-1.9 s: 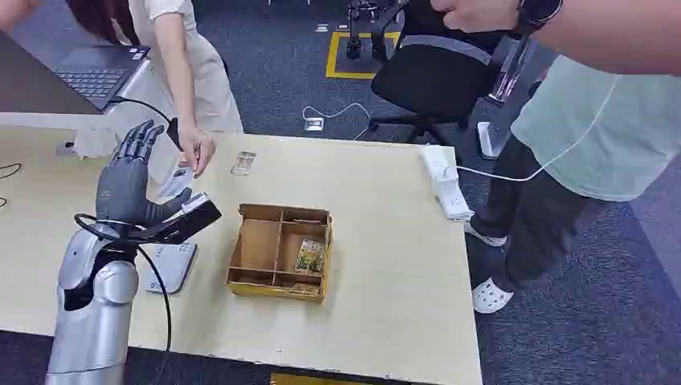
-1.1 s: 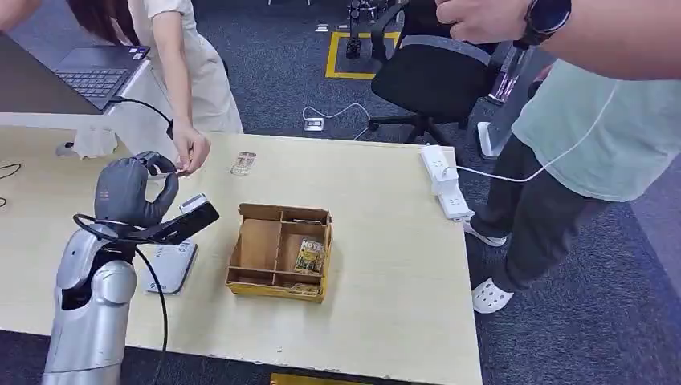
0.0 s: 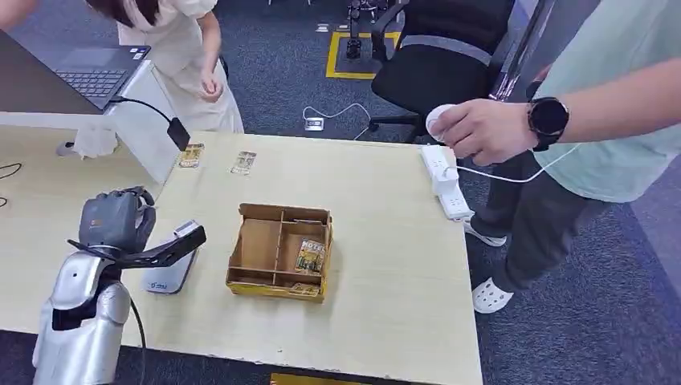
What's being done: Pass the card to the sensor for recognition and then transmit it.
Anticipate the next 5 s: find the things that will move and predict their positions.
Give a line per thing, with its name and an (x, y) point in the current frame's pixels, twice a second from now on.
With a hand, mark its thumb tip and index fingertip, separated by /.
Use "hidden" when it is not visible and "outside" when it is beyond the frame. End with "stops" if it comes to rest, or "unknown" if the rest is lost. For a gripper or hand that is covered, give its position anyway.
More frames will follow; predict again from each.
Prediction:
white card: hidden (163, 255) (168, 262) (170, 266) (169, 250) (163, 206) (159, 170) (161, 170) (195, 133) (159, 91) (131, 57)
robot hand: (152, 211)/(151, 201) (157, 247)/(156, 235) (161, 262)/(163, 251) (163, 268)/(165, 256) (164, 251)/(165, 240) (160, 201)/(161, 192) (158, 162)/(158, 153) (159, 161)/(158, 152) (159, 161)/(158, 151) (154, 177)/(141, 136) (145, 195)/(121, 130)
human hand on the left: (209, 91)/(212, 100) (182, 104)/(185, 111) (178, 105)/(181, 113) (178, 104)/(180, 112) (180, 94)/(180, 103) (185, 72)/(184, 82) (196, 62)/(201, 80) (167, 173)/(172, 183) (203, 135)/(211, 151) (183, 90)/(186, 103) (172, 71)/(175, 81)
human hand with watch on the right: (449, 110)/(431, 131) (456, 125)/(440, 146) (462, 131)/(448, 151) (454, 93)/(439, 114) (449, 70)/(433, 91) outside outside outside (472, 1)/(468, 11) (497, 22)/(474, 40) (535, 28)/(506, 47)

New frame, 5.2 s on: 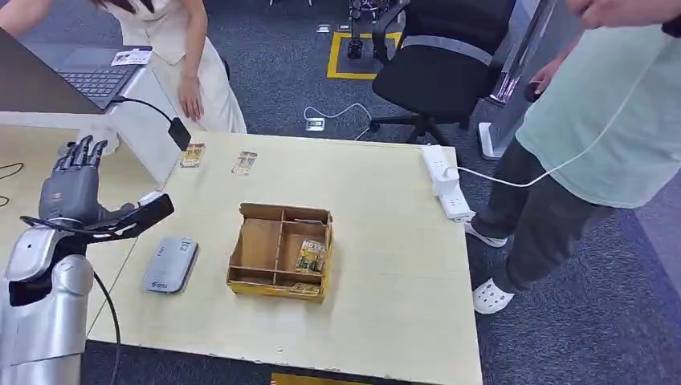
robot hand: (131, 206)/(104, 143) (196, 256)/(203, 195) (256, 290)/(295, 238) (273, 292)/(315, 241) (270, 286)/(303, 236) (260, 283)/(289, 232) (259, 287)/(288, 233) (256, 293)/(287, 239) (261, 311)/(294, 260) (269, 321)/(305, 270) (279, 323)/(315, 270)
human hand with watch on the right: (579, 1)/(570, 9) outside (566, 1)/(555, 4) (526, 5)/(511, 18) (512, 9)/(494, 27) (516, 4)/(499, 19) (520, 2)/(506, 15) (544, 2)/(532, 13) (560, 1)/(549, 8) (558, 1)/(546, 6) (548, 4)/(535, 10)

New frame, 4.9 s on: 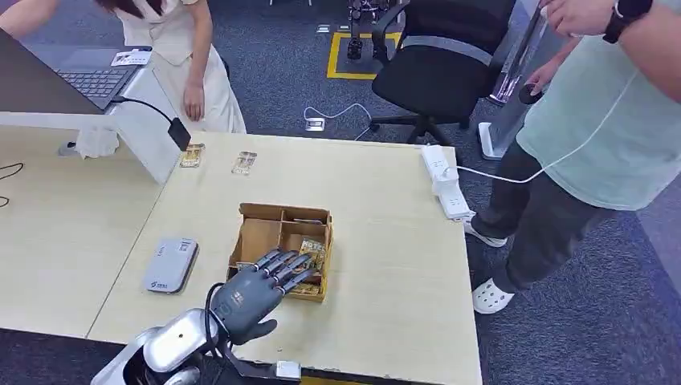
robot hand: (276, 323)/(312, 271) (287, 322)/(322, 268) (299, 321)/(333, 265) (296, 315)/(326, 256) (292, 309)/(319, 247) (292, 309)/(318, 247) (293, 311)/(318, 250) (292, 313)/(318, 253) (292, 316)/(318, 256) stops
human hand with watch on the right: (552, 1)/(539, 6) (537, 11)/(522, 22) (522, 20)/(505, 37) (523, 21)/(507, 38) (524, 22)/(509, 39) (525, 27)/(509, 45) (524, 34)/(508, 52) (520, 41)/(503, 59) stops

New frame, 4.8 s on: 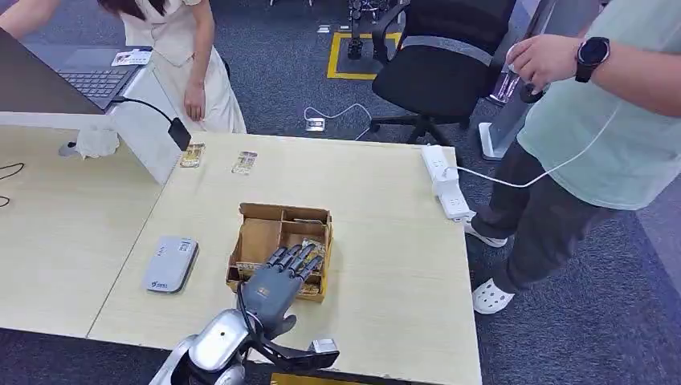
yellow picture card: (304, 288) (303, 288) (302, 288) (301, 287) (298, 259) (295, 230) (281, 201) (248, 172) (215, 143) (219, 126) (223, 105)
robot hand: (295, 318)/(321, 257) (297, 310)/(316, 264) (298, 302)/(311, 272) (300, 294)/(306, 279) (298, 264)/(304, 251) (297, 235)/(302, 224) (281, 206)/(286, 195) (245, 177)/(247, 163) (208, 149)/(208, 132) (200, 149)/(177, 80) (156, 170)/(126, 101)
human hand on the left: (187, 111)/(195, 120) (187, 111)/(195, 120) (187, 111)/(195, 120) (187, 111)/(195, 120) (196, 85)/(201, 96) (205, 59)/(207, 72) (211, 56)/(210, 69) (212, 86)/(209, 97) (213, 116)/(207, 125) (231, 118)/(226, 129) (232, 98)/(230, 106)

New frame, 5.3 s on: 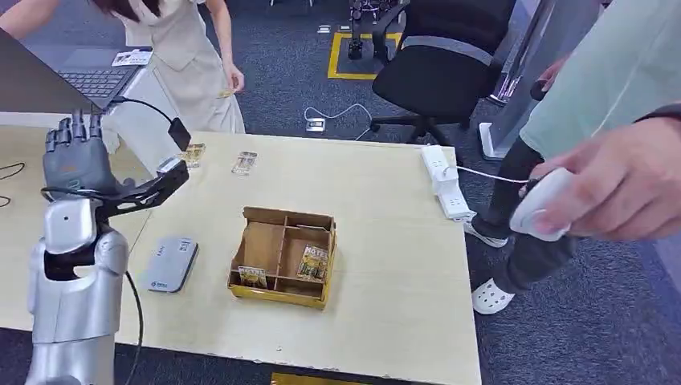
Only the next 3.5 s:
yellow picture card: (226, 93) (227, 85) (238, 152) hidden hidden hidden hidden hidden
robot hand: (130, 183)/(96, 114) (51, 250)/(10, 189) outside outside outside outside outside outside
human hand on the left: (232, 86)/(233, 93) (229, 81)/(225, 89) (230, 139)/(238, 149) (247, 242)/(259, 252) (277, 294)/(291, 307) (248, 261)/(261, 264) (243, 267)/(257, 267) (226, 205)/(235, 218)
human hand with watch on the right: (532, 175)/(537, 224) (646, 272)/(640, 301) outside outside (584, 224)/(591, 248) (582, 231)/(596, 252) (598, 241)/(590, 267) (616, 270)/(614, 296)

